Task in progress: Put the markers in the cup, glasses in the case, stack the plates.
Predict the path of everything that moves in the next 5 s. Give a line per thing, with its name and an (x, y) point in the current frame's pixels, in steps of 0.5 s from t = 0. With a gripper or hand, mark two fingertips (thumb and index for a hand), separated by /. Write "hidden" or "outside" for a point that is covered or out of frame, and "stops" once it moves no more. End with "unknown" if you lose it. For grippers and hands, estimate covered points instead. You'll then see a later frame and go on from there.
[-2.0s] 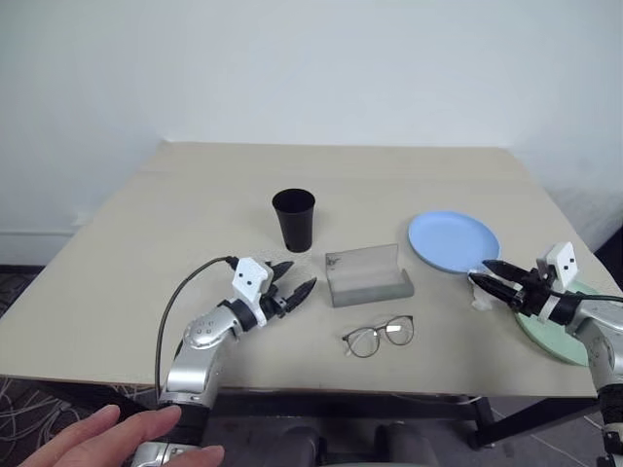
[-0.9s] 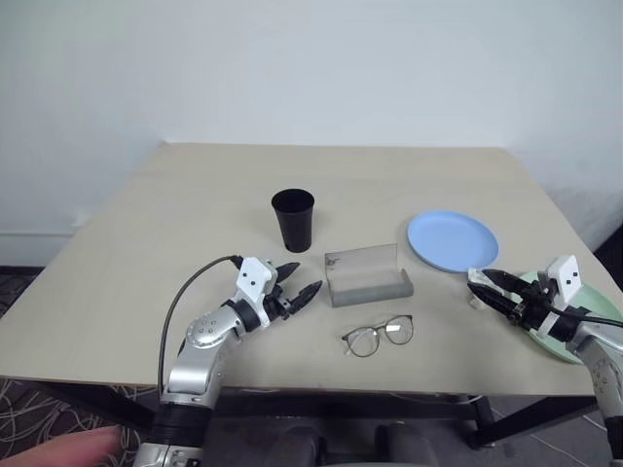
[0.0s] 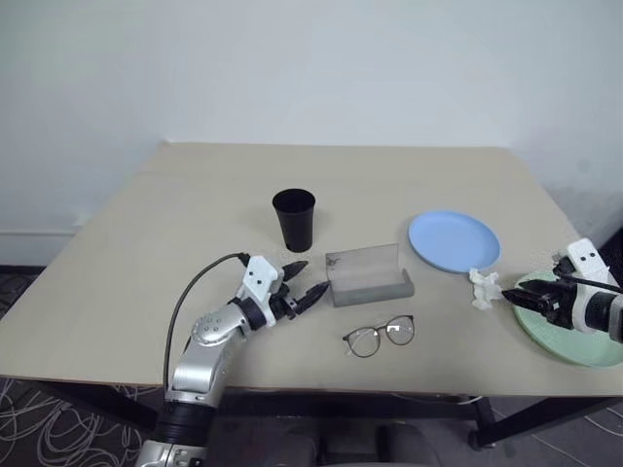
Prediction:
green plate: (568, 320) (568, 320) (566, 308) (560, 281) (554, 238) (498, 235) (449, 234) stops
crumpled white tissue: (484, 288) (484, 288) (484, 288) (484, 288) (484, 288) (484, 288) (484, 288) (484, 288) (484, 288) (485, 286) (489, 275)
left gripper: (309, 261)/(330, 281) (349, 268)/(369, 294) (354, 268)/(373, 294) (354, 267)/(373, 293) (353, 265)/(373, 291) (351, 262)/(371, 287) stops
right gripper: (518, 283)/(501, 292) (518, 308)/(502, 314) (518, 298)/(506, 304) (518, 279)/(509, 287) (516, 253)/(510, 261) (474, 253)/(470, 260) (436, 249)/(431, 259) (462, 259)/(456, 273) (488, 270)/(480, 287) (493, 273)/(476, 296) (498, 277)/(491, 285)

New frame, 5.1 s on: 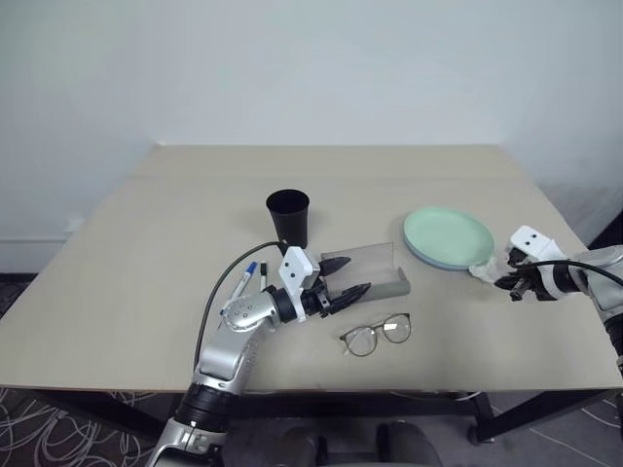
crumpled white tissue: (490, 272) (501, 222) (456, 231) (459, 240) stops
eyeglasses: (378, 335) (378, 335) (378, 335) (378, 335) (378, 335) (378, 335) (378, 335) (378, 335) (379, 334) (386, 309) (389, 268)
left gripper: (351, 258)/(372, 283) (350, 258)/(370, 283) (350, 255)/(369, 280) (354, 258)/(371, 283) (363, 276)/(373, 303) (372, 295)/(375, 323) (378, 310)/(380, 337) (379, 317)/(380, 341) (383, 326)/(385, 333) (387, 301)/(389, 307) (390, 259)/(391, 265)
right gripper: (499, 277)/(494, 283) (510, 230)/(504, 238) (466, 225)/(454, 239) (470, 205)/(449, 228) (462, 228)/(443, 252) (455, 251)/(437, 276) (450, 278)/(438, 306) (443, 290)/(434, 321) (441, 292)/(431, 323) (444, 291)/(433, 320) (446, 290)/(434, 318)
human hand on the left: outside outside outside outside outside outside outside (178, 465)/(148, 438) (156, 465)/(126, 445) (165, 465)/(136, 435) (175, 465)/(145, 440)
human hand on the right: outside outside outside outside outside outside outside outside (594, 453)/(621, 428) (583, 450)/(618, 424) (571, 453)/(612, 426)

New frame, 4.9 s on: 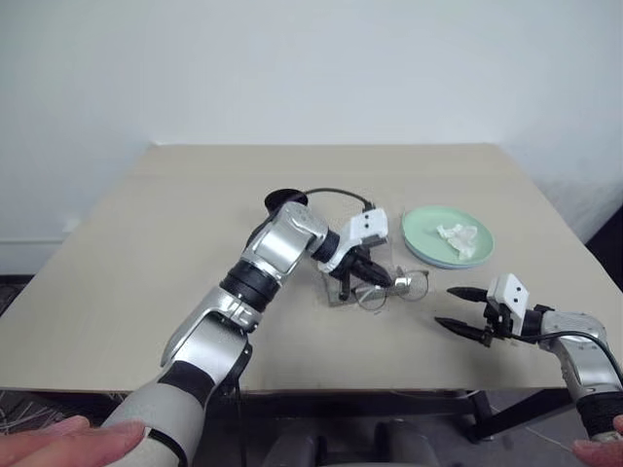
eyeglasses: (391, 290) (383, 272) (374, 279) (369, 283) (368, 285) (368, 287) (368, 287) hidden hidden hidden hidden
gray glasses case: (366, 276) (366, 276) (366, 276) (366, 277) (367, 278) (367, 279) (368, 282) (370, 291) stops
left gripper: (391, 280)/(392, 286) (384, 264)/(384, 270) (375, 271)/(376, 278) (370, 269)/(371, 277) (373, 236)/(377, 247) (356, 225)/(360, 231) (353, 255)/(356, 261) (363, 275)/(366, 281) (341, 265)/(345, 270) (290, 251)/(301, 255) (260, 257)/(282, 260)
right gripper: (446, 290)/(434, 318) (443, 289)/(431, 317) (439, 288)/(427, 315) (437, 287)/(424, 314) (435, 285)/(422, 312) (433, 282)/(421, 309) (432, 280)/(420, 309) (433, 278)/(419, 306) (430, 275)/(419, 304) (428, 266)/(418, 296) (426, 255)/(418, 286)
human hand on the right: (574, 448)/(614, 421) (583, 454)/(616, 428) (598, 455)/(620, 431) outside outside outside outside outside outside outside outside

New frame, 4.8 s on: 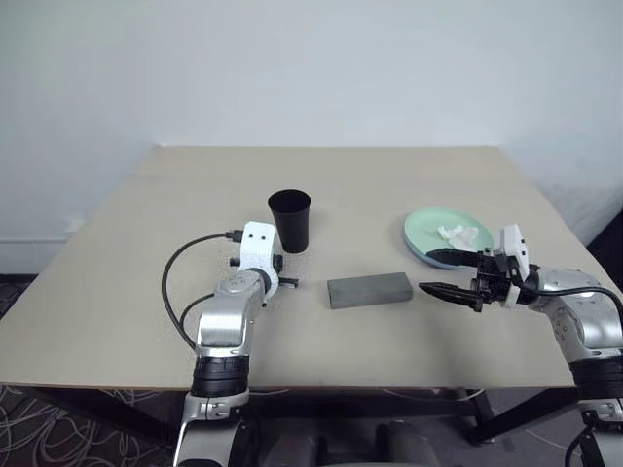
black-capped marker: (264, 285) hidden hidden hidden hidden hidden hidden hidden hidden (292, 221) (292, 221)
left gripper: (259, 255)/(279, 258) (263, 261)/(285, 263) (266, 266)/(289, 267) (265, 266)/(286, 267) (265, 266)/(273, 267) (320, 251)/(326, 255) (304, 167)/(312, 171) (293, 140)/(307, 147) (284, 137)/(309, 148) (242, 146)/(271, 154) (229, 204)/(255, 212)

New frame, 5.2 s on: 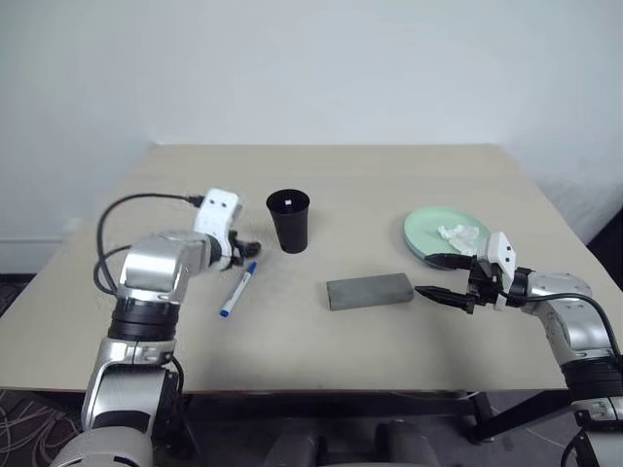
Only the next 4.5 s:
blue-capped marker: (239, 289) (239, 289) (244, 291) (289, 266) (312, 152) (290, 156) (290, 166) hidden (291, 226) (291, 226)
left gripper: (237, 236)/(261, 246) (243, 265)/(267, 277) (247, 275)/(257, 280) (296, 253)/(302, 259) (316, 140)/(323, 144) (290, 142)/(298, 146) (286, 151)/(303, 158) (271, 170)/(298, 182) (248, 222)/(273, 235) (240, 254)/(265, 268)
right gripper: (423, 257)/(414, 287) (423, 257)/(414, 287) (424, 257)/(415, 287) (424, 259)/(414, 288) (422, 256)/(412, 285) (424, 250)/(413, 278) (425, 244)/(414, 272) (428, 247)/(416, 274) (436, 254)/(421, 277) (446, 262)/(429, 283)

